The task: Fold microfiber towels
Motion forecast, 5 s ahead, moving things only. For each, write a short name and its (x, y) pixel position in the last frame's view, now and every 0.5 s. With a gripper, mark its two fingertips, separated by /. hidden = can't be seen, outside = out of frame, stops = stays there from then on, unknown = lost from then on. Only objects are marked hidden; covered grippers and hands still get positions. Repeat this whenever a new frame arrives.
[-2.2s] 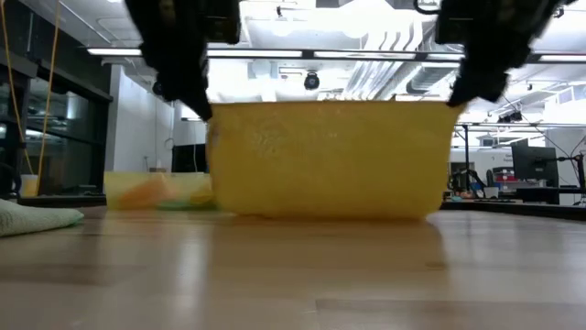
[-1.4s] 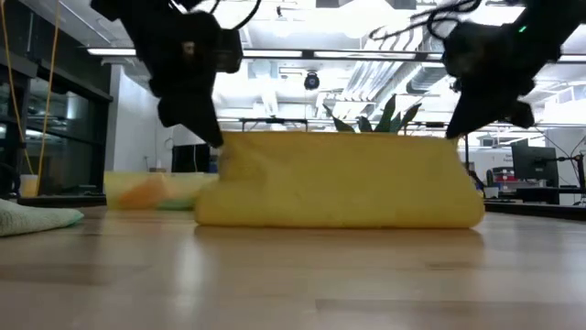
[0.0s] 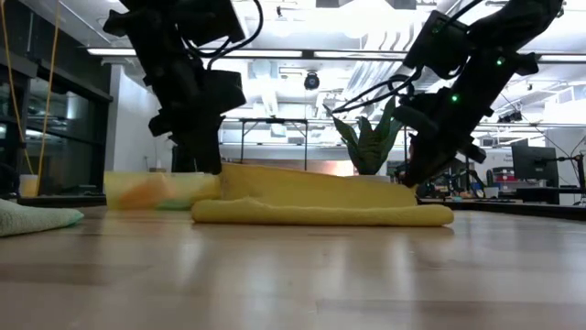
yellow microfiber towel: (319, 200) (324, 211) (325, 214) (324, 214) (323, 214) (362, 214) (462, 214) (462, 198) (426, 192) (396, 196) (378, 205)
robot's left gripper: (218, 172)/(218, 172) (218, 172)/(222, 173) (211, 153)/(219, 148) (253, 107)/(255, 85) (255, 94)/(257, 71) (253, 98)/(254, 76) (251, 100)/(251, 77) (251, 101)/(252, 78) (252, 115)/(255, 97) (251, 133)/(254, 117) (251, 132)/(254, 117)
robot's right gripper: (408, 187)/(408, 187) (404, 183)/(409, 184) (436, 191)/(456, 199) (419, 205)/(447, 218) (397, 214)/(428, 225) (425, 227)/(427, 227) (531, 211)/(531, 211) (487, 168)/(487, 168) (408, 169)/(408, 169) (383, 184)/(383, 184) (346, 152)/(362, 169)

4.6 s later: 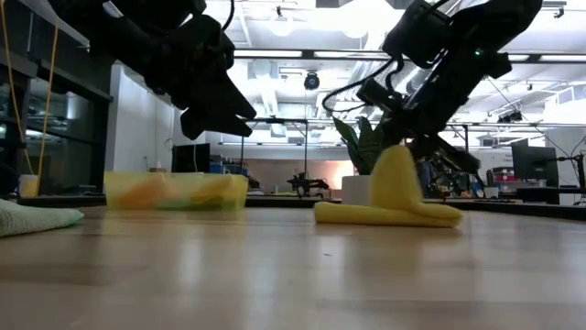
yellow microfiber towel: (391, 197) (375, 207) (372, 209) (372, 209) (436, 207) (517, 204) (483, 203) (449, 202) (420, 201) (412, 201) (390, 203)
robot's left gripper: (251, 133)/(254, 117) (251, 133)/(254, 116) (251, 131)/(254, 114) (251, 131)/(255, 113) (251, 132)/(255, 114) (251, 132)/(255, 114) (253, 130)/(257, 111) (260, 124)/(267, 104) (312, 171)/(322, 157) (333, 220)/(334, 220) (336, 220)/(336, 220)
robot's right gripper: (374, 178)/(376, 180) (340, 139)/(357, 159) (427, 178)/(455, 189) (411, 211)/(441, 224) (437, 222)/(439, 223) (553, 188)/(553, 188) (531, 184)/(531, 184) (474, 185)/(474, 185) (439, 181)/(439, 181) (421, 178)/(421, 178) (394, 178)/(394, 178)

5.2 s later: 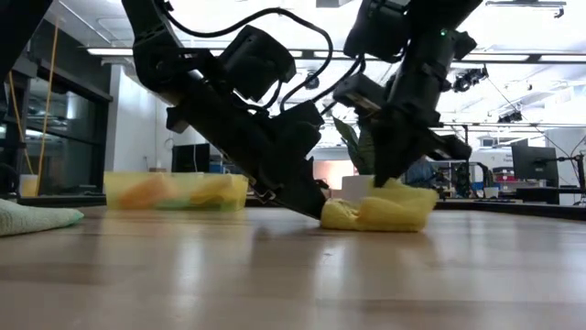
yellow microfiber towel: (383, 208) (368, 202) (368, 200) (368, 200) (358, 203) (353, 209) (353, 208) (353, 208) (353, 208) (348, 208) (347, 197)
robot's left gripper: (336, 220)/(336, 220) (335, 221)/(335, 221) (332, 223)/(332, 223) (332, 223)/(332, 223) (332, 223)/(332, 223) (327, 223)/(327, 223) (263, 182)/(263, 182) (228, 121)/(228, 121) (235, 99)/(235, 99) (238, 93)/(238, 93) (241, 87)/(241, 87)
robot's right gripper: (381, 190)/(381, 190) (348, 173)/(358, 180) (339, 113)/(359, 138) (421, 183)/(422, 184) (369, 190)/(369, 190) (348, 219)/(348, 219) (380, 160)/(380, 160) (416, 160)/(430, 174) (380, 186)/(411, 213) (352, 208)/(383, 234) (364, 220)/(366, 221)

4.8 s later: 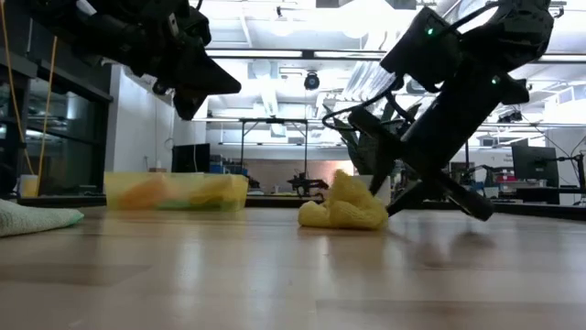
yellow microfiber towel: (344, 205) (352, 183) (337, 121) (333, 124) (330, 127) (327, 129) (233, 136) (216, 112) (215, 135) (213, 158) (202, 173)
robot's left gripper: (240, 88)/(240, 88) (249, 72)/(249, 72) (259, 55)/(258, 43) (293, 77)/(283, 53) (298, 119)/(287, 111) (284, 122)/(283, 122) (218, 117)/(218, 117) (199, 94)/(199, 94) (207, 101)/(207, 101) (208, 131)/(208, 131) (174, 162)/(174, 162)
robot's right gripper: (365, 220)/(377, 230) (348, 164)/(348, 164) (346, 100)/(346, 100) (337, 107)/(337, 107) (334, 106)/(334, 106) (333, 105)/(333, 105) (365, 103)/(361, 105) (361, 105)/(359, 107) (358, 105)/(357, 107) (354, 104)/(354, 106) (347, 101)/(350, 105)

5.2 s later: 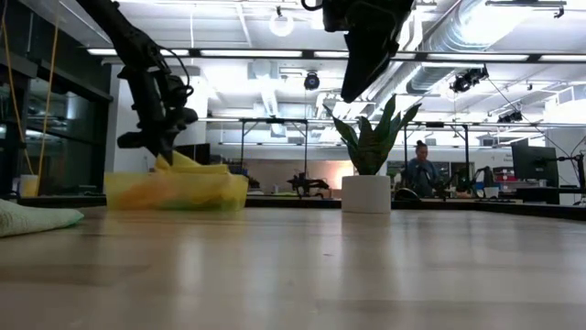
robot's left gripper: (167, 165)/(168, 165) (172, 170)/(176, 169) (173, 152)/(186, 149) (201, 91)/(210, 79) (170, 32)/(166, 0) outside outside outside outside outside outside
robot's right gripper: (344, 100)/(347, 103) (343, 99)/(346, 103) (340, 98)/(343, 101) (355, 102)/(354, 105) (403, 113)/(399, 120) (416, 113)/(422, 129) (414, 114)/(419, 129) (416, 113)/(419, 128) (409, 116)/(415, 129) stops

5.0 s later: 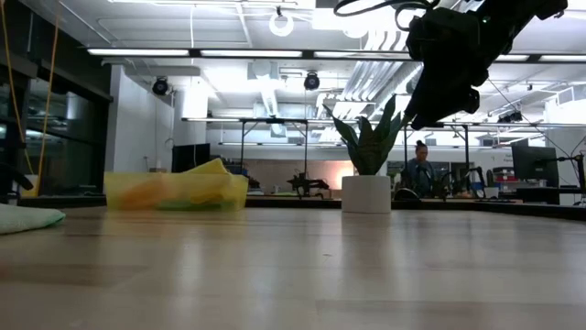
green microfiber towel: (16, 218) (66, 147) (157, 184) (157, 192) (157, 192) (157, 192) (157, 192) (157, 192) (161, 192) stops
robot's left gripper: outside (163, 54)/(163, 53) (278, 135)/(278, 134) (311, 132)/(323, 117) (254, 86)/(260, 61) (196, 46)/outside (175, 43)/outside (174, 43)/outside (122, 78)/(116, 28) (53, 172)/(12, 158) (68, 190)/(55, 207)
robot's right gripper: (407, 117)/(413, 128) (377, 82)/(383, 100) (368, 57)/(373, 81) (367, 57)/(373, 81) (384, 89)/(389, 107) (372, 190)/(370, 187) (353, 210)/(351, 204) (347, 214)/(346, 211) (354, 205)/(354, 205) stops

